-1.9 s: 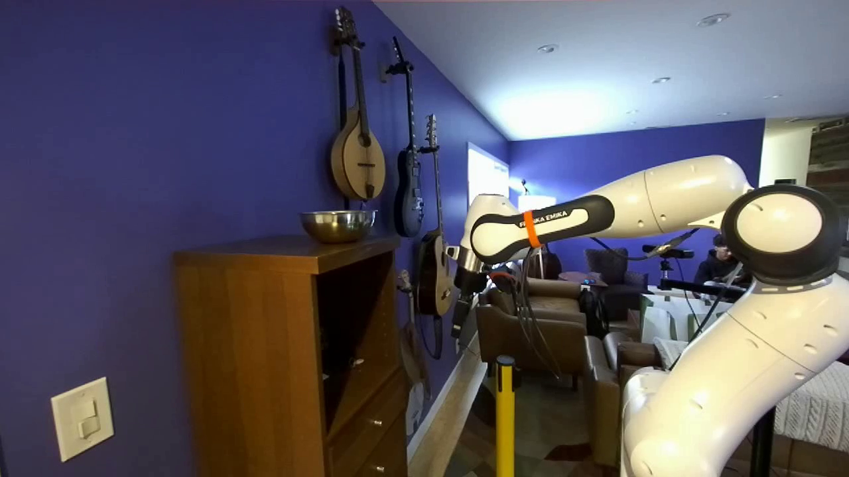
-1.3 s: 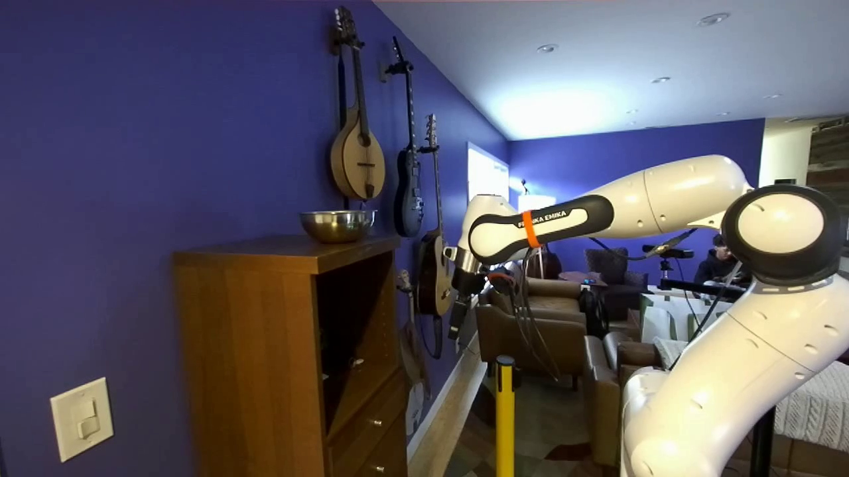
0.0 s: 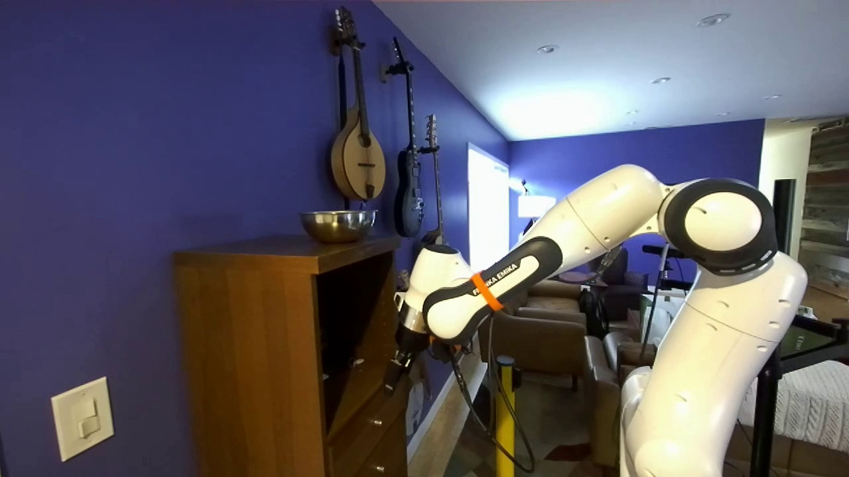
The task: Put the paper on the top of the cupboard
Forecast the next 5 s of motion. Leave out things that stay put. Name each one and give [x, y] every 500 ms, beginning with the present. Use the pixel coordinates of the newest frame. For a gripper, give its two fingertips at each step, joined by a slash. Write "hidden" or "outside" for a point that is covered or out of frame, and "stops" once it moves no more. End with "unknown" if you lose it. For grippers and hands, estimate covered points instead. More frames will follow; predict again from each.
gripper: [404, 372]/[387, 392] [366, 365]/[348, 385] [354, 347]/[335, 368] [336, 347]/[323, 375] [328, 327]/[321, 358] [328, 321]/[322, 353] [326, 317]/[326, 351] [324, 319]/[325, 353] [326, 328]/[331, 362] [322, 343]/[332, 376] [320, 348]/[330, 380]

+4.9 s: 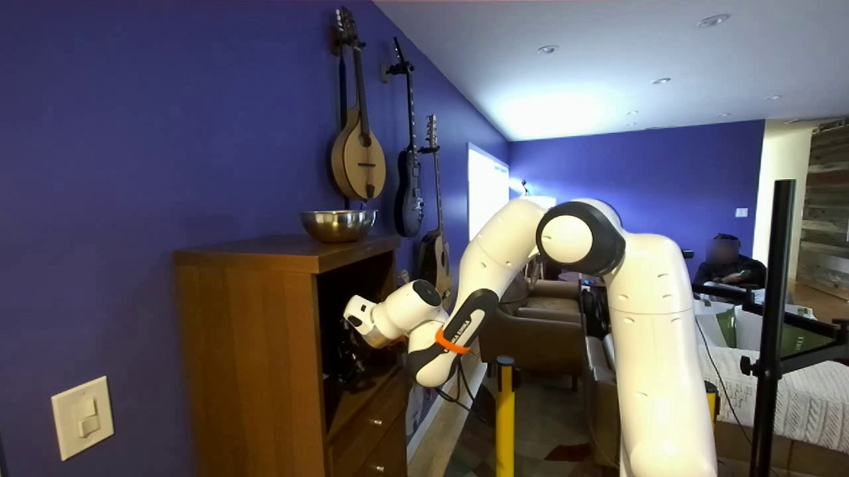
orange checkered folded paper: [308, 363] [308, 363] [308, 363] [308, 363] [308, 363] [314, 365] [331, 370] [352, 380] [368, 351] [338, 331] [345, 286]
gripper: [321, 347]/[331, 380] [310, 350]/[319, 381] [304, 360]/[308, 377] [301, 377]/[302, 380] [298, 374]/[298, 374] [304, 360]/[304, 360] [326, 355]/[326, 355] [351, 366]/[351, 366] [378, 340]/[378, 341] [341, 317]/[342, 317] [352, 268]/[353, 268]

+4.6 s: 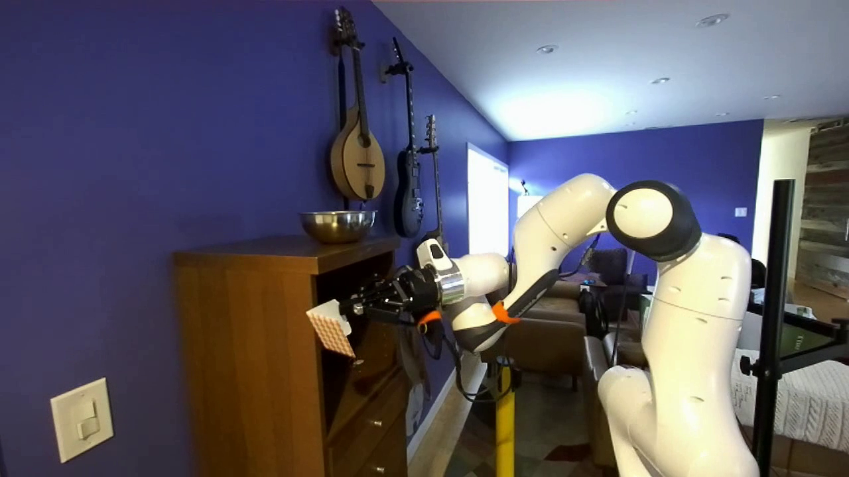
orange checkered folded paper: [330, 327] [348, 276] [353, 242] [350, 217] [348, 192] [336, 208] [323, 211] [315, 222] [308, 228] [301, 238] [296, 248]
gripper: [339, 310]/[339, 311] [357, 259]/[357, 259] [362, 225]/[362, 225] [361, 211]/[361, 211] [358, 181]/[358, 181] [341, 197]/[342, 198] [335, 198]/[335, 198] [323, 212]/[323, 212] [320, 215]/[318, 215] [331, 208]/[323, 209] [359, 194]/[357, 201]

